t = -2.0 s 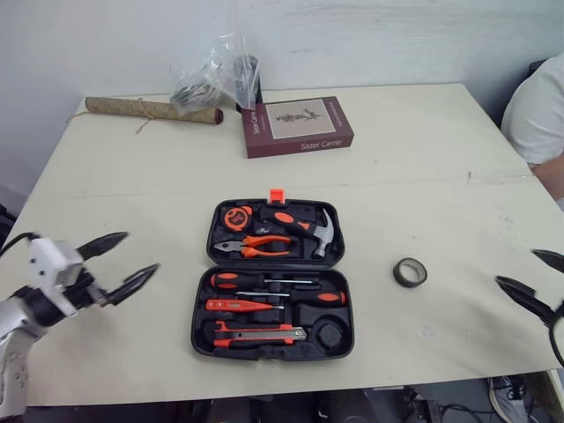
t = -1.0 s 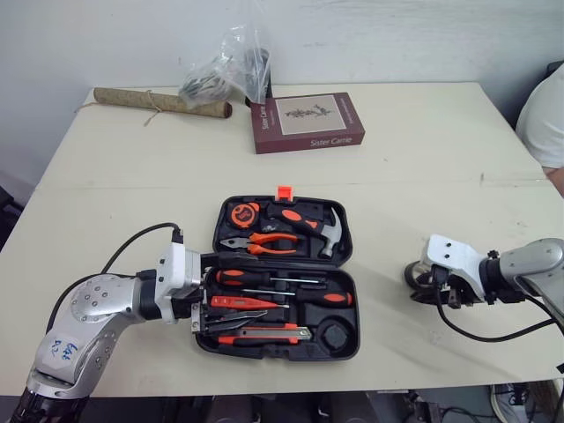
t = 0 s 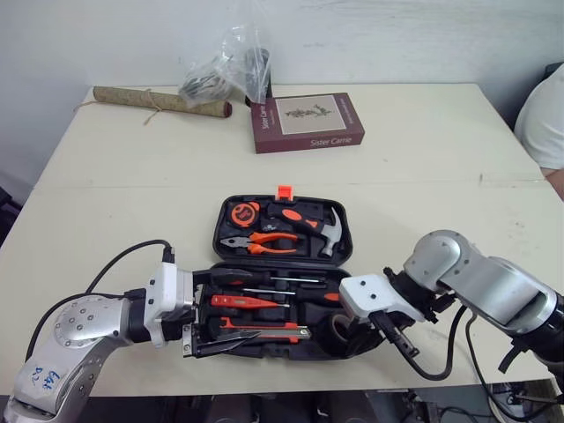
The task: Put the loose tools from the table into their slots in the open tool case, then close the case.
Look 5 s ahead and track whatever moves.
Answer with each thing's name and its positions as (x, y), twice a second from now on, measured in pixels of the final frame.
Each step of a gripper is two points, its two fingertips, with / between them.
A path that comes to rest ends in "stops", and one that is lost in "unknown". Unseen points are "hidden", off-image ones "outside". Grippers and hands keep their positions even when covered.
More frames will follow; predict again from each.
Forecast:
black tape roll: (336, 333) (336, 330) (338, 330) (338, 330) (338, 330) (338, 330) (340, 331) (345, 325) (347, 316) stops
black tool case with orange latch: (279, 278) (278, 277) (278, 277) (278, 277) (279, 277) (279, 278) (281, 277) (287, 271) (289, 264) stops
left gripper: (253, 277)/(261, 333) (245, 282)/(256, 341) (241, 282)/(249, 338) (233, 278)/(245, 335) (215, 283)/(227, 335) (208, 265)/(214, 288) (213, 254)/(215, 257) (227, 257)/(228, 260) (231, 247)/(233, 250) (232, 235)/(234, 239) (233, 224)/(235, 227)
right gripper: (343, 326)/(341, 355) (341, 325)/(340, 353) (344, 319)/(362, 354) (328, 331)/(335, 342) (321, 333)/(323, 338) (349, 295)/(349, 300) (357, 267)/(357, 270) (339, 261)/(339, 264) (338, 250)/(339, 253) (334, 240)/(334, 243) (330, 229)/(330, 233)

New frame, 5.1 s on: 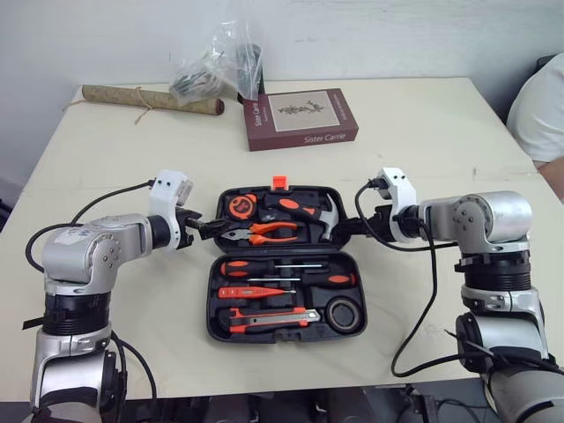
black tape roll: (343, 315) (340, 314) (344, 292) hidden hidden hidden hidden hidden hidden hidden hidden
black tool case with orange latch: (285, 263) (284, 262) (288, 236) (297, 230) (307, 248) (304, 254) (291, 247) (289, 243) (291, 243) (289, 244) (282, 245)
left gripper: (234, 221)/(235, 225) (232, 226)/(233, 230) (226, 207)/(228, 210) (208, 200)/(212, 205) (185, 209)/(192, 216) (218, 216)/(222, 221) (237, 235)/(238, 238) (274, 230)/(276, 233) (310, 226)/(311, 229) (313, 231)/(313, 235) (306, 230)/(307, 234)
right gripper: (329, 227)/(330, 231) (334, 227)/(335, 231) (342, 207)/(342, 210) (362, 221)/(361, 225) (389, 270)/(387, 273) (364, 290)/(363, 293) (333, 257)/(332, 261) (343, 231)/(342, 235) (347, 254)/(346, 258) (334, 276)/(333, 280) (317, 267)/(316, 271)

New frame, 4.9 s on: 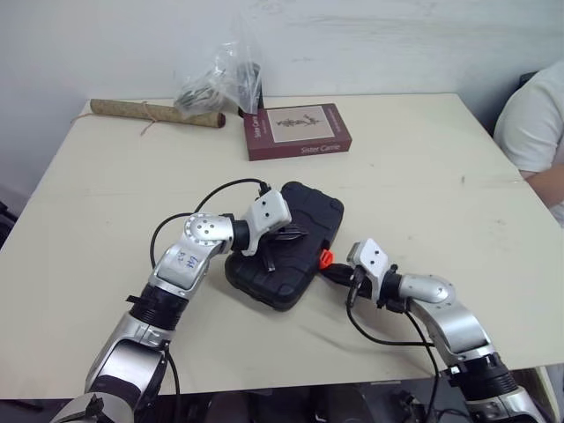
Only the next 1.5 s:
left gripper: (307, 230)/(308, 234) (307, 233)/(308, 237) (305, 236)/(306, 239) (226, 226)/(240, 244)
right gripper: (319, 268)/(318, 271) (316, 264)/(315, 268) (308, 246)/(308, 249) (359, 221)/(351, 249)

